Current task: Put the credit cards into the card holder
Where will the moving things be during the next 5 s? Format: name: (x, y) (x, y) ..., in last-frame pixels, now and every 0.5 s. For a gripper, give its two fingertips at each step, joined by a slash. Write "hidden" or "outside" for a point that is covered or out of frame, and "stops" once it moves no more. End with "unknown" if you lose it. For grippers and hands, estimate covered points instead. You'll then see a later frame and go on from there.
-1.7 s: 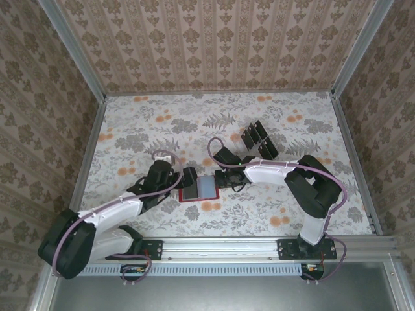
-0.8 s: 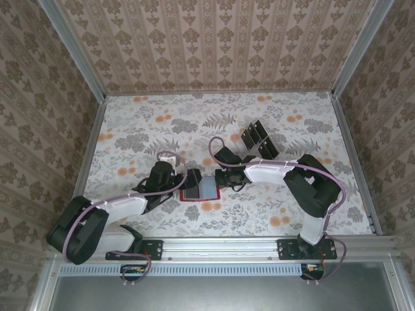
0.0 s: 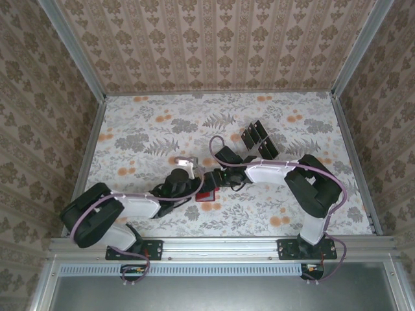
robot's left gripper: (205, 177)/(220, 175) (213, 176)/(225, 175) (202, 164)/(217, 163) (178, 175)/(199, 175) (173, 184)/(194, 185) (174, 185)/(195, 188) (176, 186)/(197, 190) (183, 186)/(204, 191) (185, 191)/(205, 197) stops
robot's right gripper: (214, 182)/(221, 182) (221, 182)/(230, 183) (225, 179)/(235, 180) (227, 177)/(237, 178) (220, 177)/(229, 178) (218, 179)/(225, 179) (217, 181)/(222, 181) (216, 181)/(220, 180) (216, 180)/(221, 180) (219, 177)/(228, 177) (222, 184)/(228, 183)

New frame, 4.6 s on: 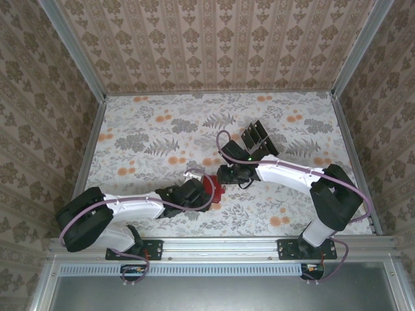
robot's right gripper: (221, 179)/(230, 178) (223, 184)/(228, 184) (223, 185)/(228, 185) (225, 186)/(228, 185) (227, 186)/(227, 186) (220, 185)/(220, 185) (215, 185)/(215, 185) stops

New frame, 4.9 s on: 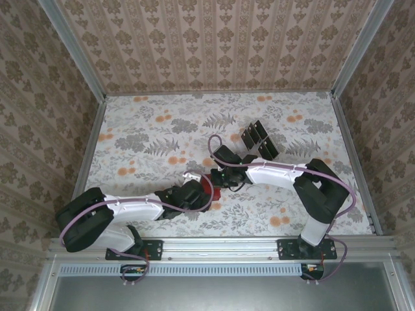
robot's left gripper: (185, 191)/(206, 197) (185, 191)/(206, 197) (185, 191)/(206, 197) (178, 191)/(200, 195) (173, 190)/(194, 191) (174, 192)/(195, 193) (174, 193)/(195, 193) (173, 191)/(194, 191) (170, 191)/(191, 191) stops
robot's right gripper: (214, 183)/(214, 183) (212, 183)/(213, 183) (210, 182)/(211, 182) (209, 182)/(210, 182) (211, 183)/(211, 183) (212, 183)/(213, 183) (213, 186)/(214, 186) (212, 188)/(213, 188) (211, 193)/(211, 193) (208, 192)/(208, 192) (206, 189)/(207, 189)

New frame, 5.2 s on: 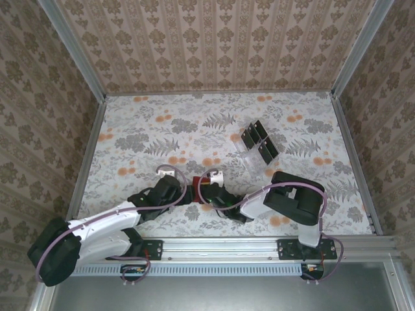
red card holder: (202, 190) (200, 189) (200, 189) (202, 189) (207, 190) (213, 190) stops
robot's left gripper: (169, 191)/(190, 190) (170, 191)/(191, 190) (168, 193)/(189, 192) (168, 193)/(189, 192) (168, 194)/(189, 194) (169, 194)/(191, 196) (175, 190)/(197, 193) (174, 185)/(197, 186) (169, 182)/(191, 181) stops
robot's right gripper: (203, 187)/(204, 187) (201, 187)/(201, 187) (202, 187)/(202, 187) (202, 187)/(203, 187) (208, 189)/(209, 189) (216, 186)/(216, 186) (217, 184)/(219, 184) (218, 182)/(227, 181) (215, 186)/(223, 184) (217, 186)/(222, 184) (221, 184)/(221, 184)

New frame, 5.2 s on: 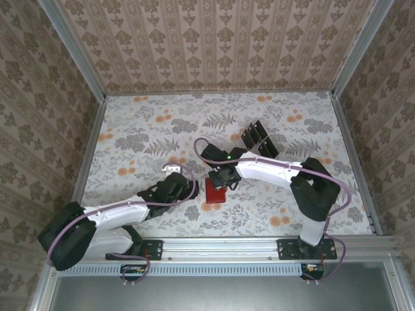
robot's left gripper: (172, 183)/(193, 183) (183, 177)/(205, 179) stops

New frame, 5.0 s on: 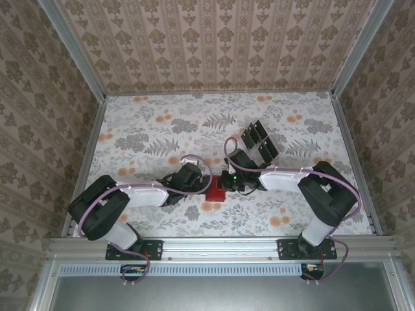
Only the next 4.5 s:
red card holder: (216, 189) (216, 189) (216, 189) (216, 189) (214, 190) (212, 193) (211, 196) (208, 198) (205, 200) (203, 200)
robot's left gripper: (185, 178)/(206, 180) (185, 178)/(206, 180) (185, 178)/(206, 180) (185, 178)/(206, 180) (185, 177)/(206, 180) (185, 177)/(206, 180) (182, 177)/(203, 178) (166, 179)/(188, 177) (161, 182)/(183, 180) (162, 184)/(184, 182)
robot's right gripper: (218, 185)/(219, 186) (218, 182)/(218, 182) (218, 184)/(218, 184) (217, 184)/(218, 184) (217, 186)/(217, 186) (215, 190)/(216, 190) (214, 194)/(214, 194) (208, 201)/(208, 200) (206, 202)/(207, 201) (203, 198)/(203, 198)

